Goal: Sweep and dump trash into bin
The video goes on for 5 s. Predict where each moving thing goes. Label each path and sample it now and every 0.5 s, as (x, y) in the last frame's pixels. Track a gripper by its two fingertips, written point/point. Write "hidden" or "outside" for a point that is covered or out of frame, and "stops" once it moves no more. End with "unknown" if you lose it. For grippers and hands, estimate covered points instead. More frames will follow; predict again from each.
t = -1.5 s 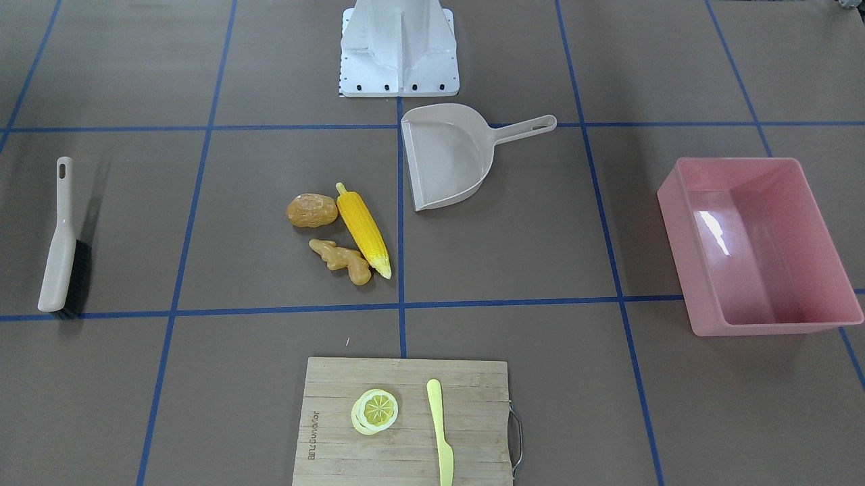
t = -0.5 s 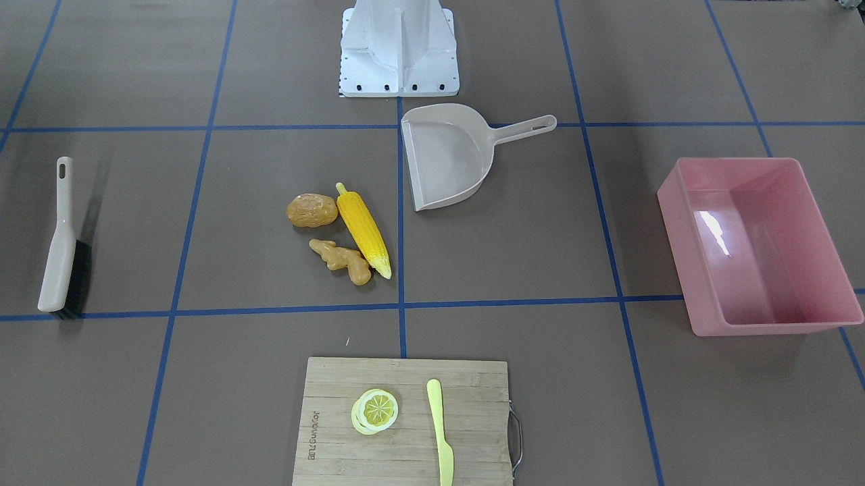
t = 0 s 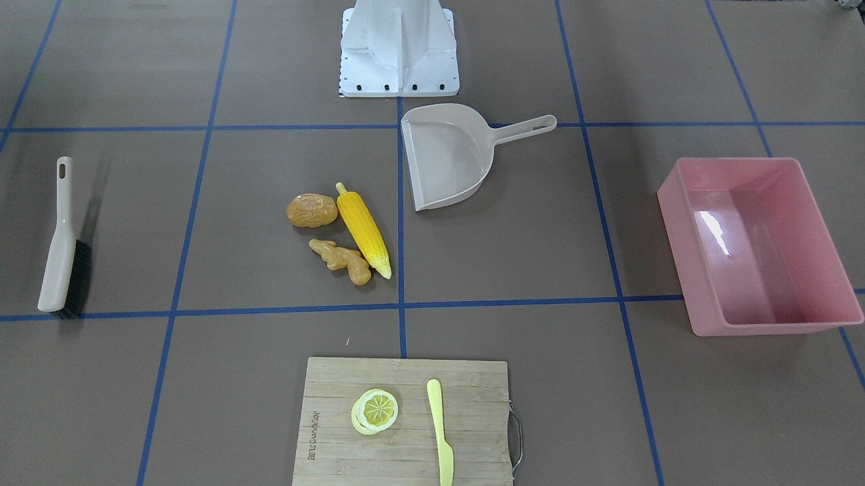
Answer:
white brush with black bristles: (63, 257) (63, 257) (63, 257) (63, 257) (63, 257) (62, 257) (54, 261) (37, 270) (28, 276) (35, 275) (56, 269)
robot's left gripper: outside outside outside outside outside outside/(860, 177) (817, 215)/(759, 186) (688, 196)/(643, 160) (605, 174)/(572, 134) (553, 161)/(531, 121) (526, 155)/(512, 117)
robot's right gripper: outside outside (11, 203)/outside (82, 196)/(28, 198) (92, 195)/(40, 196) (97, 198)/(53, 199) (87, 202)/(73, 203) (69, 213)/(54, 213) (70, 217)/(54, 218) (78, 219)/(62, 220) (93, 211)/(78, 212)

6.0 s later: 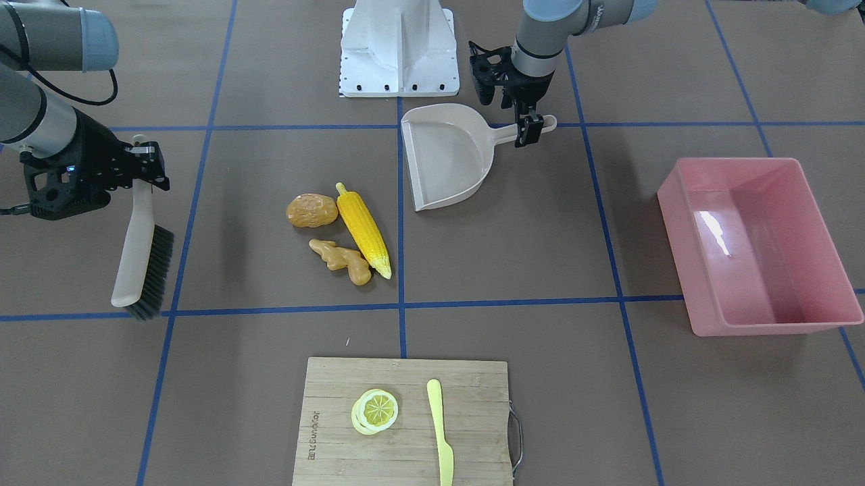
white brush with black bristles: (141, 246) (160, 242) (180, 238) (202, 233) (233, 223) (255, 218) (263, 220) (270, 222) (282, 219) (298, 212) (326, 207)
white dustpan: (456, 153) (455, 153) (454, 153) (454, 152) (456, 151) (456, 158) (452, 184) (449, 210) (442, 223) (434, 227) (431, 228)
yellow corn cob: (364, 231) (364, 231) (364, 231) (364, 231) (364, 231) (364, 231) (364, 231) (364, 231) (366, 230) (369, 229) (385, 224)
brown potato: (312, 209) (312, 209) (312, 209) (312, 209) (312, 209) (312, 209) (313, 209) (313, 209) (319, 206) (327, 199) (333, 191)
ginger root: (342, 261) (342, 261) (342, 261) (342, 261) (342, 261) (342, 261) (342, 261) (342, 261) (344, 261) (346, 262) (363, 264)
robot's left gripper: (518, 149)/(505, 114) (508, 145)/(496, 110) (507, 148)/(495, 114) (504, 148)/(494, 118) (503, 141)/(498, 125) (517, 148)/(512, 135) (519, 171)/(515, 157) (512, 204)/(508, 190) (494, 215)/(490, 201) (485, 219)/(480, 204) (485, 219)/(480, 204)
robot's right gripper: (182, 183)/(168, 187) (195, 179)/(181, 183) (200, 178)/(186, 183) (219, 171)/(206, 175) (245, 164)/(233, 169) (260, 160)/(249, 165) (261, 163)/(250, 168) (270, 169)/(259, 174) (280, 162)/(269, 167) (295, 155)/(284, 160) (329, 154)/(319, 159)

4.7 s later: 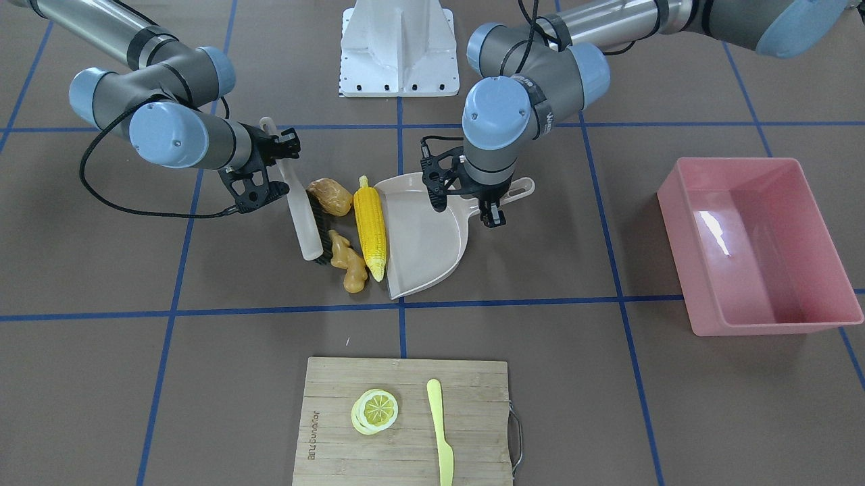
white brush with black bristles: (303, 209) (338, 205) (373, 202) (390, 196) (392, 189) (371, 182) (336, 175) (300, 168) (289, 155) (294, 138) (304, 123)
yellow corn cob: (370, 228) (393, 222) (415, 215) (419, 216) (406, 224) (401, 226) (401, 225) (400, 223) stops
brown potato: (330, 197) (335, 188) (340, 180) stops
ginger root: (347, 262) (370, 266) (393, 270) (403, 272) (402, 275) (401, 275) (401, 275) (401, 275) (401, 273) stops
robot's right gripper: (305, 154)/(294, 159) (338, 153)/(327, 159) (368, 147)/(357, 153) (397, 135)/(386, 140) (396, 129)/(384, 134) (386, 125)/(374, 130) (365, 125)/(353, 130) (323, 112)/(310, 114) (325, 102)/(313, 100) (337, 88)/(325, 85) (339, 71)/(328, 67)

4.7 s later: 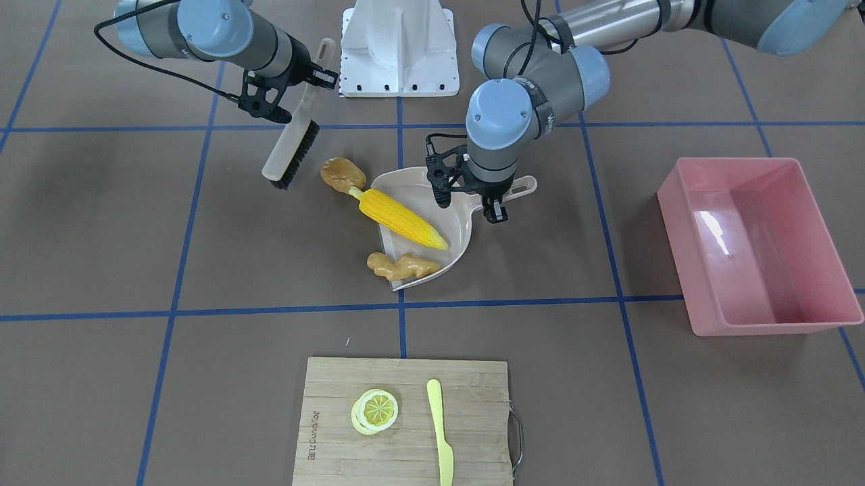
white brush with black bristles: (296, 132) (309, 118) (322, 107) (340, 125) (358, 144) (369, 151) (376, 151) (384, 151) (367, 168) (335, 195) (302, 223)
white dustpan: (432, 223) (432, 222) (433, 221) (433, 218) (434, 216) (434, 214) (434, 214) (434, 213) (429, 212) (421, 209) (413, 207)
yellow corn cob: (399, 219) (399, 217) (399, 216) (404, 222) (409, 229) (411, 231) (412, 231) (412, 231) (407, 229) (398, 225) (389, 221)
brown potato: (343, 175) (343, 175) (345, 176) (360, 188) (375, 200) (391, 203) (406, 199) (422, 196) (424, 193) (417, 190) (411, 187)
ginger root: (401, 267) (401, 266) (402, 264) (403, 262) (405, 260) (406, 259) (406, 259) (407, 259) (402, 257) (393, 254) (384, 252)
robot's right gripper: (336, 85)/(324, 81) (344, 63)/(333, 59) (357, 61)/(346, 57) (370, 83)/(359, 79) (387, 101)/(375, 98) (407, 107)/(395, 104) (426, 106)/(414, 105) (426, 97)/(414, 96) (392, 104)/(379, 102) (333, 138)/(321, 138) (303, 166)/(291, 171)

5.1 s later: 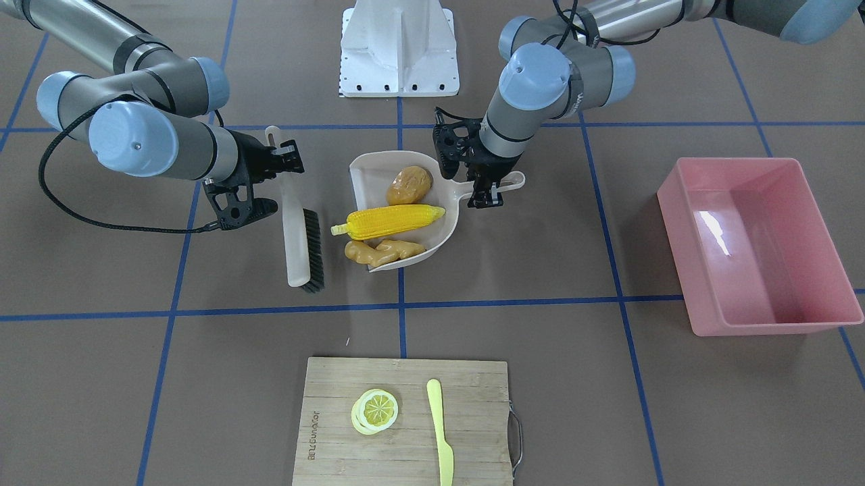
white brush with black bristles: (297, 227) (290, 233) (210, 239) (123, 244) (107, 248) (91, 251) (82, 255) (91, 260) (100, 265) stops
white dustpan: (412, 207) (443, 208) (508, 217) (576, 228) (657, 212) (739, 195) (806, 173) (803, 154) (798, 136) (768, 127) (758, 119)
yellow corn cob: (388, 220) (419, 209) (479, 208) (544, 208) (629, 197) (715, 186) (787, 170) (785, 157) (781, 144) (754, 141) (770, 162)
brown potato: (409, 186) (438, 178) (492, 180) (549, 184) (626, 171) (703, 158) (769, 140) (768, 128) (764, 116) (735, 108) (734, 127)
ginger root: (383, 251) (426, 246) (498, 247) (574, 248) (661, 233) (748, 218) (819, 197) (817, 175) (812, 154) (784, 149) (772, 187)
robot's left gripper: (471, 207)/(468, 193) (506, 203)/(500, 188) (579, 208)/(567, 193) (651, 208)/(636, 193) (711, 193)/(695, 179) (779, 167)/(763, 153) (811, 131)/(796, 119) (808, 99)/(794, 90) (802, 82)/(787, 75) (777, 68)/(762, 63) (769, 61)/(754, 56)
robot's right gripper: (303, 168)/(292, 172) (299, 172)/(288, 178) (225, 193)/(212, 196) (139, 182)/(125, 183) (101, 177)/(87, 178) (111, 194)/(97, 195) (112, 199)/(98, 200) (123, 204)/(109, 205) (126, 207)/(112, 207) (130, 210)/(116, 210) (135, 210)/(112, 211)

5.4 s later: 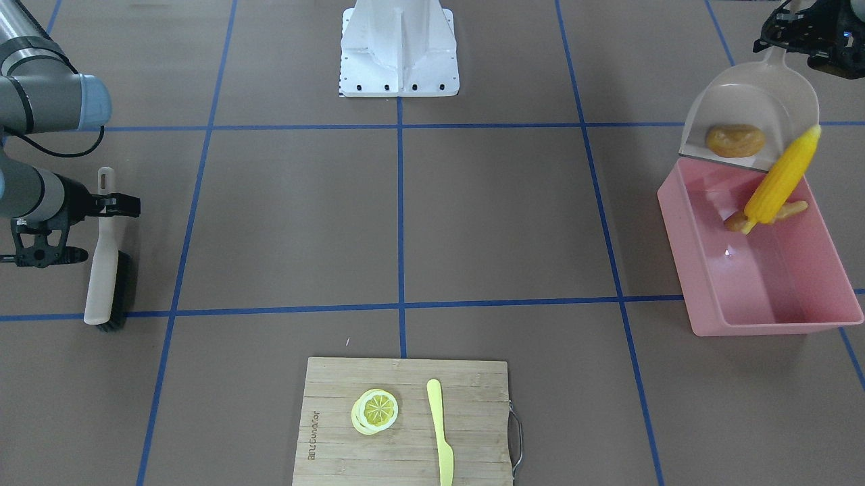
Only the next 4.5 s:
white dustpan: (752, 113) (749, 109) (749, 106) (763, 120) (778, 134) (744, 150) (677, 168) (618, 173) (569, 189) (547, 203)
yellow corn cob: (783, 178) (773, 238) (764, 293) stops
brown potato: (734, 140) (726, 220) (719, 293) stops
ginger root: (764, 216) (751, 218) (739, 220) stops
robot's left gripper: (767, 54)/(752, 49) (764, 47)/(749, 43) (762, 36)/(746, 34) (765, 30)/(749, 28) (785, 56)/(768, 52) (799, 99)/(781, 90) (739, 138)/(724, 124) (664, 166)/(654, 150) (625, 191)/(620, 175) (604, 223)/(601, 207)
robot's right gripper: (141, 211)/(92, 214) (66, 237)/(11, 239) outside outside outside outside stops

